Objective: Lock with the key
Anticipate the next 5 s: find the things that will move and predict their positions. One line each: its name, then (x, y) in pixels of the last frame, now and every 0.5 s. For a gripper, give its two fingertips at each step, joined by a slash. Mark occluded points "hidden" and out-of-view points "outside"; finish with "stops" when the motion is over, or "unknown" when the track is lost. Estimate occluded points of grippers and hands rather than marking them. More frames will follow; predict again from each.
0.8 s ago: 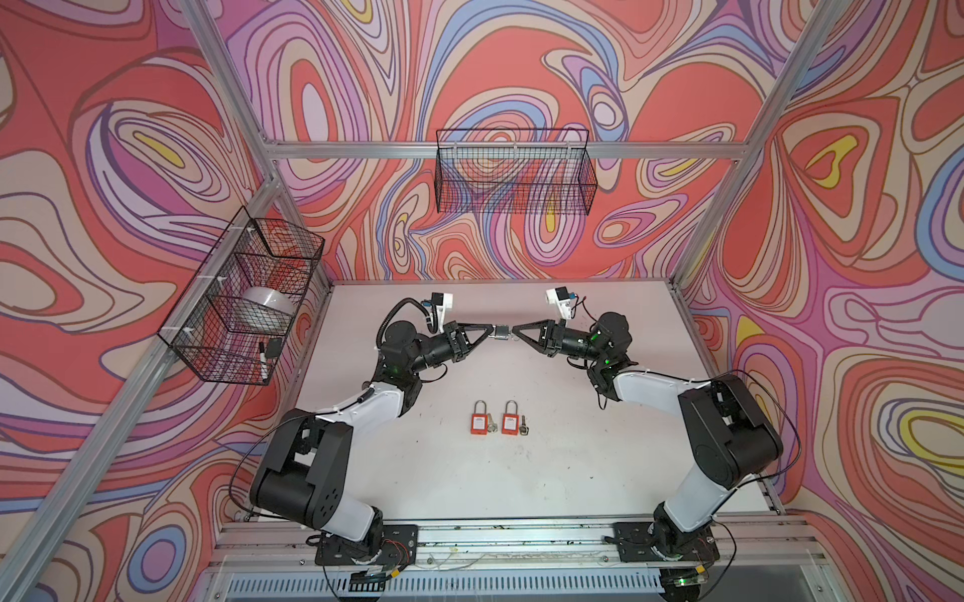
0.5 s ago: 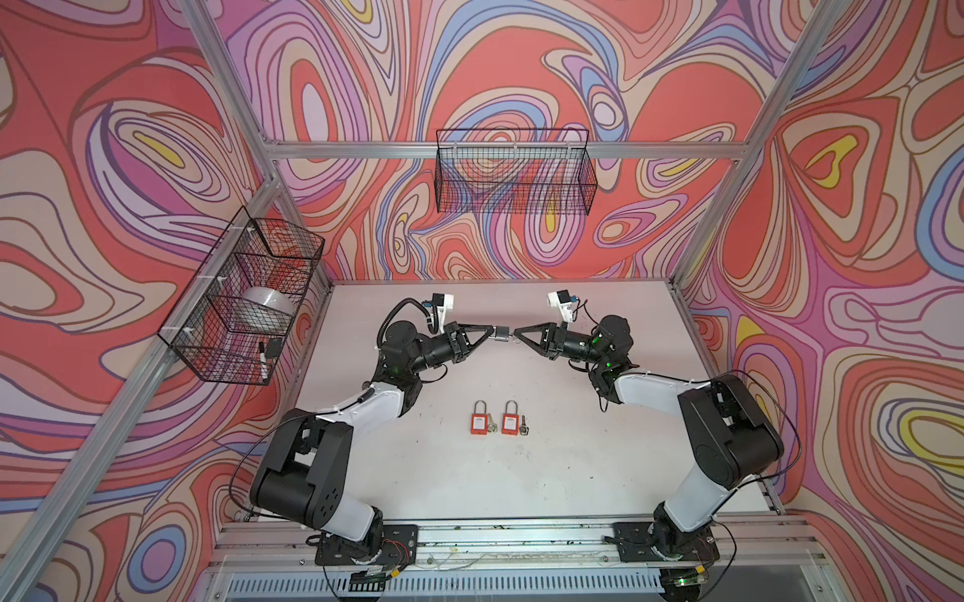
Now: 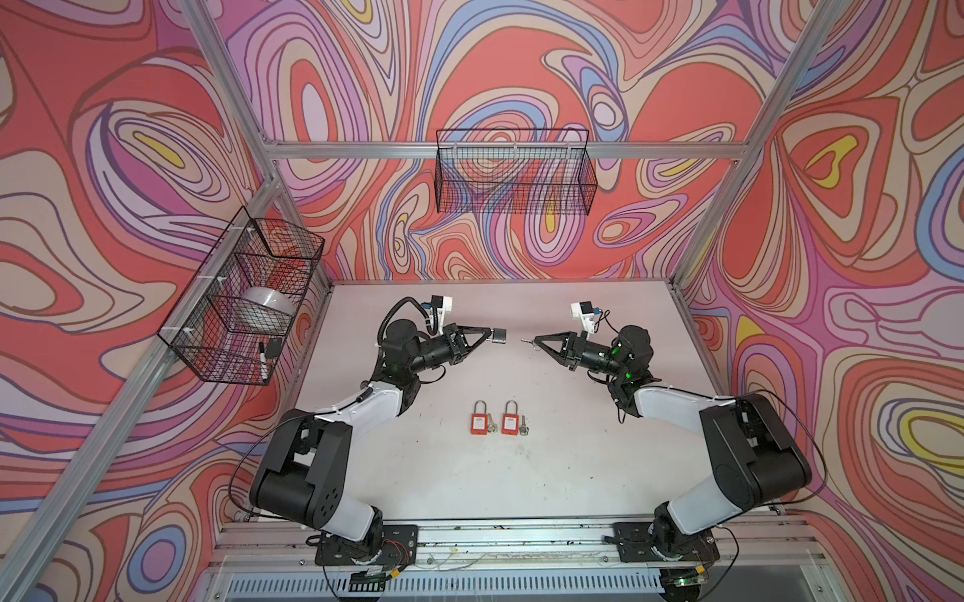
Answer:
small black padlock: (496, 336) (518, 371) (541, 406) (541, 420) stops
small silver key: (529, 342) (556, 366) (581, 384) (586, 388) (586, 388) (586, 388) (585, 391) (584, 400) (580, 423) (571, 423) (559, 422)
robot's left gripper: (490, 333)/(490, 332) (514, 355)/(514, 355) (540, 400)/(541, 400) (542, 414)/(543, 414) (541, 418)/(542, 419) (537, 416)/(543, 418) (539, 412)/(547, 415) (538, 405)/(547, 409) (530, 385)/(540, 388) (527, 388)/(536, 391) (522, 389)/(532, 392)
robot's right gripper: (536, 339)/(536, 339) (561, 362)/(561, 362) (586, 383)/(586, 383) (590, 387)/(590, 387) (590, 388)/(590, 388) (590, 388)/(590, 388) (590, 388)/(590, 388) (589, 397)/(589, 397) (587, 426)/(587, 426) (576, 426)/(576, 426) (563, 418)/(563, 418)

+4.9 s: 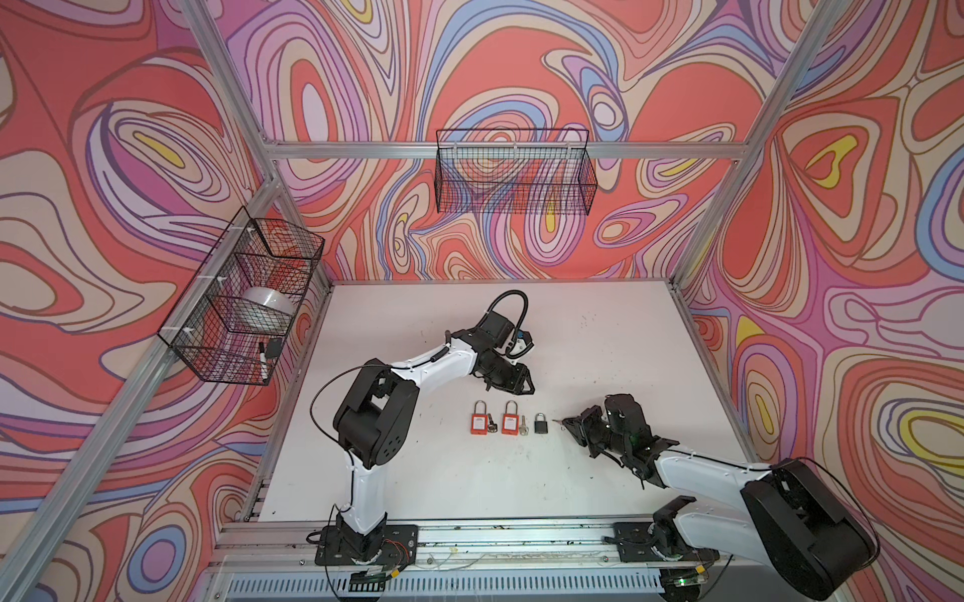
robot's left gripper: (524, 389)/(533, 392) (521, 391)/(531, 393) (521, 390)/(530, 393) (519, 388)/(529, 391) (519, 388)/(529, 391) (519, 388)/(529, 391) (519, 388)/(529, 391) (519, 388)/(529, 391) (478, 361)/(508, 367) (405, 353)/(443, 360) (363, 358)/(404, 356)
robot's right gripper: (564, 421)/(564, 421) (563, 420)/(563, 421) (568, 414)/(573, 427) (561, 404)/(568, 419) (556, 407)/(564, 421) (554, 412)/(562, 427) (556, 414)/(564, 429) (553, 412)/(561, 427) (568, 356)/(591, 379) (600, 340)/(638, 347) (613, 340)/(650, 345)

